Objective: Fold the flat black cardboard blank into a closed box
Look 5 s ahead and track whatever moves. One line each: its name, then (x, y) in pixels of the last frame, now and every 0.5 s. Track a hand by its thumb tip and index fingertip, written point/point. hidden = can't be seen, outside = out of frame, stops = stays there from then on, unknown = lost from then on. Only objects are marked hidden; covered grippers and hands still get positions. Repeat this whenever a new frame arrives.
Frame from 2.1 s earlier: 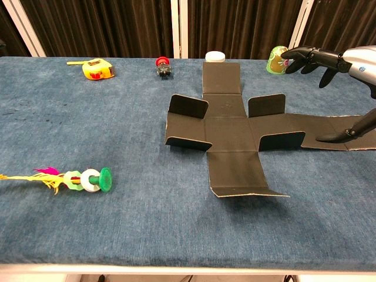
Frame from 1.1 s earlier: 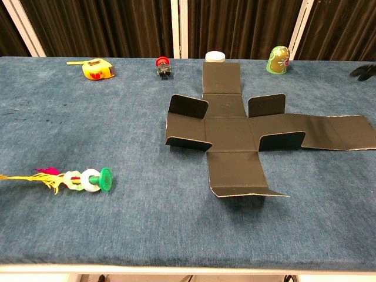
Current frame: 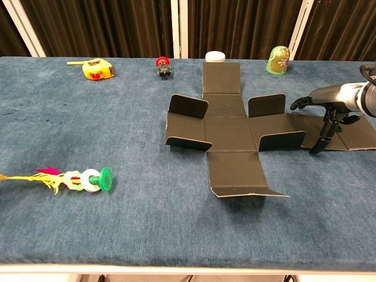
black cardboard box: (250, 129) (250, 129) (238, 124) (211, 119) (195, 118) (193, 120) (194, 120) (197, 119) (202, 122) (207, 130) (216, 128)
left robot hand: outside outside outside (56, 108)/(81, 45) (72, 113)/(95, 52) (93, 122)/(114, 64) (108, 127)/(130, 69) (127, 127)/(149, 63) (146, 129)/(164, 65) (156, 138)/(174, 80) (165, 136)/(176, 85)
right robot hand: (310, 153)/(291, 109) (304, 154)/(288, 111) (291, 142)/(277, 102) (262, 130)/(250, 91) (244, 130)/(234, 91) (243, 132)/(233, 94) (244, 132)/(233, 93) (246, 128)/(232, 88) (252, 121)/(226, 80) (254, 114)/(216, 75) (255, 110)/(207, 74)

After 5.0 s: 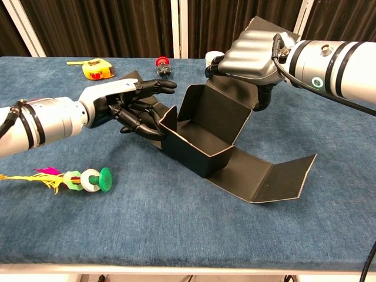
black cardboard box: (216, 128) (213, 122) (209, 118) (203, 117) (197, 116) (193, 116) (185, 107) (165, 75) (121, 20) (130, 22) (146, 31)
left robot hand: (165, 136)/(176, 86) (171, 136)/(181, 91) (174, 136)/(183, 96) (174, 132)/(181, 98) (173, 128)/(176, 99) (170, 125)/(173, 97) (160, 110)/(161, 87) (132, 70)/(136, 58) (70, 0)/(99, 6) (85, 1)/(110, 7) (114, 13)/(129, 19)
right robot hand: (255, 109)/(206, 74) (247, 104)/(192, 72) (237, 101)/(178, 72) (229, 100)/(172, 68) (226, 100)/(167, 62) (230, 103)/(169, 56) (238, 83)/(205, 34) (275, 52)/(297, 10) (323, 35)/(356, 4) (231, 35)/(246, 5) (199, 11)/(191, 0)

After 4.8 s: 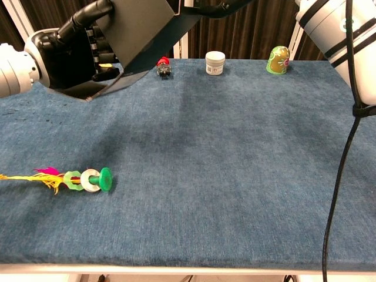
black cardboard box: (143, 29) (150, 34) (148, 40) (154, 52) (159, 76) (170, 104) (175, 108) (174, 113) (175, 114) stops
left robot hand: (112, 4)/(126, 12) (117, 28)/(132, 29) (123, 44)/(135, 39) (128, 52)/(134, 43) (137, 79)/(139, 58) (153, 117)/(153, 84) (155, 121)/(157, 87) (157, 119)/(160, 87) (157, 123)/(159, 89) stops
right robot hand: (197, 11)/(191, 0) (203, 12)/(191, 0) (190, 16)/(179, 0) (196, 29)/(179, 0) (199, 72)/(176, 31) (206, 114)/(184, 83) (205, 131)/(182, 105) (201, 130)/(176, 108) (203, 135)/(179, 110) (206, 136)/(182, 112) (208, 134)/(184, 110)

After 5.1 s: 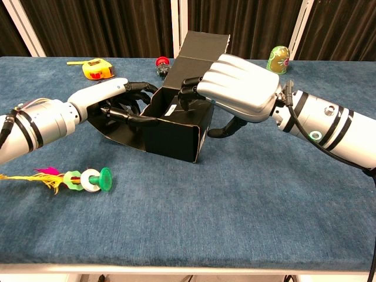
black cardboard box: (177, 115) (179, 113) (186, 111) (189, 109) (189, 107) (184, 105) (179, 106) (179, 106) (179, 106) (179, 101) (178, 74)
left robot hand: (159, 121)/(159, 91) (161, 120)/(160, 90) (159, 119)/(156, 99) (158, 118)/(154, 102) (152, 115)/(149, 102) (142, 104)/(143, 86) (125, 89)/(126, 58) (100, 65)/(102, 31) (92, 55)/(94, 21) (86, 50)/(88, 16) (77, 55)/(79, 21)
right robot hand: (208, 133)/(184, 109) (216, 140)/(192, 116) (215, 145)/(192, 119) (213, 143)/(191, 116) (215, 142)/(192, 116) (217, 139)/(194, 113) (231, 132)/(175, 92) (244, 121)/(210, 52) (239, 132)/(241, 82) (203, 126)/(215, 88) (186, 98)/(210, 69)

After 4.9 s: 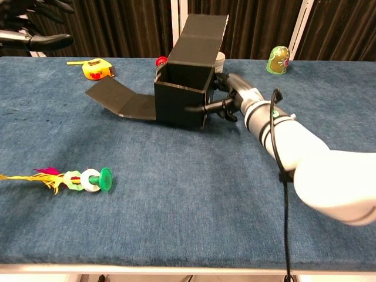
black cardboard box: (178, 83) (176, 35) (195, 46) (189, 63) (185, 79) (185, 95) (189, 109) (191, 111) (189, 110) stops
left robot hand: (73, 40)/(73, 4) (96, 115)/(101, 90) (96, 76)/(91, 29) (123, 66)/(134, 29) (142, 71)/(161, 40) (153, 94)/(171, 72) (159, 115)/(175, 102) (160, 127)/(176, 113) (157, 142)/(175, 121) (155, 148)/(174, 122) (154, 146)/(172, 119)
right robot hand: (186, 109)/(209, 76) (187, 55)/(214, 40) (210, 63)/(238, 47) (200, 84)/(227, 63) (194, 103)/(217, 75) (194, 120)/(212, 87) (199, 135)/(211, 97) (200, 141)/(212, 100) (200, 143)/(211, 100) (199, 144)/(210, 100) (197, 142)/(208, 100)

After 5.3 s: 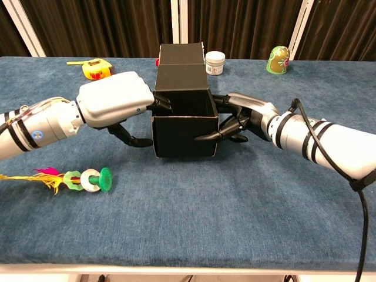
black cardboard box: (184, 107) (185, 93) (192, 90) (198, 98) (201, 103) (192, 106) (192, 106) (192, 106) (194, 104) (196, 90) (195, 78)
left robot hand: (153, 143)/(171, 114) (136, 120)/(162, 79) (115, 98)/(138, 53) (119, 93)/(134, 41) (129, 93)/(137, 51) (131, 107)/(142, 65) (148, 136)/(162, 83) (164, 142)/(170, 95) (173, 139)/(175, 98) (174, 126)/(174, 83) (170, 116)/(170, 69)
right robot hand: (194, 139)/(207, 98) (194, 123)/(209, 85) (201, 124)/(216, 82) (209, 134)/(221, 90) (216, 139)/(227, 93) (228, 127)/(230, 77) (276, 84)/(260, 20) (282, 71)/(267, 13) (289, 81)/(280, 23) (265, 77)/(270, 35) (237, 66)/(250, 39)

